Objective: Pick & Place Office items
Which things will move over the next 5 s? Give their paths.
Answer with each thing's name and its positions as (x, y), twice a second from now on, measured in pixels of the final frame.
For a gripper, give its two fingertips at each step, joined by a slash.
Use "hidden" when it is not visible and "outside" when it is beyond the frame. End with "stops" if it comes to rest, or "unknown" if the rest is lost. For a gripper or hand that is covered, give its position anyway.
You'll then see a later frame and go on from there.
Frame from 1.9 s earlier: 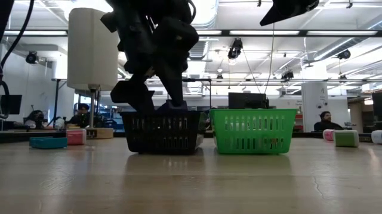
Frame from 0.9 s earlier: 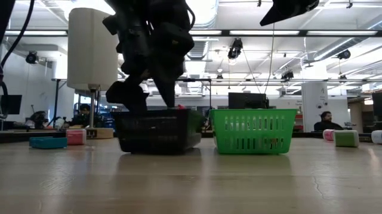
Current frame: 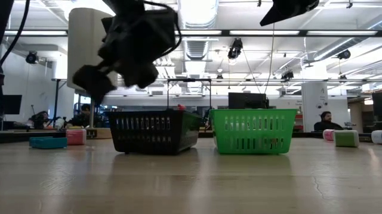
red and white box: (76, 137) (76, 137) (76, 137) (76, 137) (76, 137) (76, 137) (76, 137) (77, 137) (77, 137) (122, 96) (169, 24)
robot's left gripper: (95, 107)/(123, 88) (53, 108)/(73, 110) (72, 102)/(73, 114) (90, 98)/(92, 112) (72, 120)/(70, 133) (83, 133)/(80, 144) (80, 134)/(75, 146) (80, 137)/(74, 147) (78, 139)/(74, 143) (122, 101)/(119, 98) (176, 23)/(175, 12)
robot's right gripper: (261, 25)/(269, 22) (261, 25)/(269, 22) (261, 25)/(269, 22) (261, 25)/(269, 22) (261, 25)/(269, 23) (261, 25)/(269, 23) (261, 25)/(269, 23) (261, 25)/(269, 23) (260, 25)/(269, 24) (259, 38)/(262, 34) (252, 8)/(244, 5)

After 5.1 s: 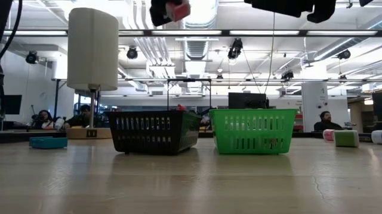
red and white box: (178, 10) (204, 0) (218, 0) (223, 0) (221, 4) (218, 7) (221, 8) (224, 9) (227, 8) (230, 4) (231, 2)
robot's left gripper: (180, 19)/(180, 7) (210, 0)/outside (222, 5)/outside (229, 3)/outside (219, 14)/(219, 1) (218, 16)/(219, 2) (222, 13)/outside (225, 16)/(226, 3) (227, 16)/(228, 2) (231, 9)/outside (234, 4)/outside
robot's right gripper: (252, 5)/(245, 1) outside outside outside (227, 15)/(222, 5) (232, 8)/(230, 1) (230, 12)/(226, 4) (231, 10)/outside outside outside outside

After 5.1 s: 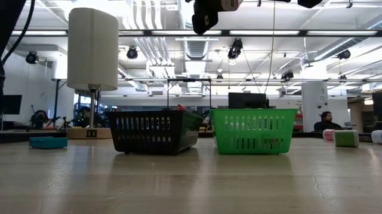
red and white box: (231, 1) (230, 2) (229, 3) (228, 5) (232, 11) (244, 13) (259, 18) (266, 42) (263, 61) (261, 80) (261, 104)
robot's left gripper: (235, 3)/outside (234, 3)/outside (232, 4)/outside (228, 6)/outside (223, 14)/outside (205, 29)/outside (178, 27)/(177, 8) outside/(180, 2) (161, 19)/(174, 28) (159, 18)/(172, 27) (159, 22)/(173, 30)
robot's right gripper: outside (227, 17)/(214, 8) (231, 15)/(218, 9) (230, 13)/(221, 9) (233, 21)/(226, 17) (239, 22)/(231, 19) (266, 25)/(259, 25) (256, 47)/(252, 49) (254, 68)/(249, 70) (264, 87)/(255, 90) (261, 115)/(252, 116)

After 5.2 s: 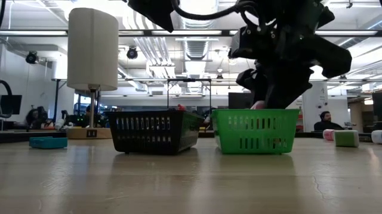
red and white box: (261, 113) (260, 117) stops
robot's left gripper: (159, 21)/(172, 30) (159, 22)/(172, 30) (158, 22)/(171, 31) (159, 25)/(170, 34) (157, 29)/(168, 38) (156, 29)/(167, 39) (151, 34)/(160, 44) (150, 35)/(159, 44) stops
robot's right gripper: (263, 123)/(254, 123) (254, 93)/(241, 97) (301, 73)/(294, 78) (301, 77)/(301, 81) (297, 78)/(299, 82) (304, 78)/(305, 83) (326, 93)/(330, 91) (346, 111)/(348, 107) (353, 124)/(353, 121) (356, 139)/(356, 134) (352, 146)/(353, 142)

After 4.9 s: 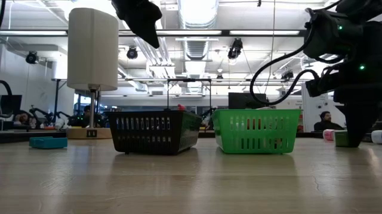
olive green and white box: (346, 139) (341, 138) (327, 128) (300, 84) (284, 38) (276, 13) (262, 43) (260, 66) (249, 77) hidden hidden
robot's left gripper: (150, 38)/(159, 46) (150, 38)/(159, 46) (150, 38)/(159, 46) (148, 38)/(157, 47) (141, 40)/(151, 50) (141, 40)/(151, 50) (141, 40)/(151, 50) (141, 41)/(151, 50) (140, 43)/(149, 53) (136, 48)/(143, 60) (141, 51)/(150, 61)
robot's right gripper: (354, 146)/(354, 142) (348, 143)/(349, 141) (333, 138)/(335, 136) (302, 92)/(304, 90) (279, 22)/(283, 22) (273, 16)/(272, 18) (265, 46)/(260, 54) (261, 68)/(259, 75) (252, 88)/(250, 93) (248, 82)/(245, 94) (243, 48)/(241, 59)

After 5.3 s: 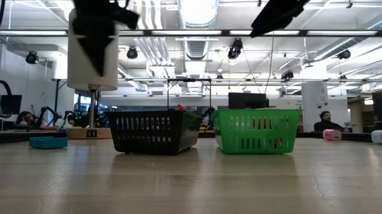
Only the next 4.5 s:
flat teal box: (48, 143) (48, 143) (48, 143) (48, 143) (48, 143) (48, 143) (39, 143) (55, 132) (72, 120) (97, 102)
robot's left gripper: (103, 71)/(105, 76) (30, 75)/(14, 72) (43, 99)/(13, 112) (72, 121)/(40, 133) (78, 125)/(43, 135) (65, 133)/(20, 141) (58, 141)/(12, 150) (59, 143)/(19, 150) (50, 143)/(33, 146) (105, 103)/(93, 106)
robot's right gripper: (253, 29)/(251, 37) (260, 34)/(258, 40) (260, 42)/(260, 49) (259, 46)/(260, 52) (258, 47)/(258, 52) (260, 51)/(260, 56) stops

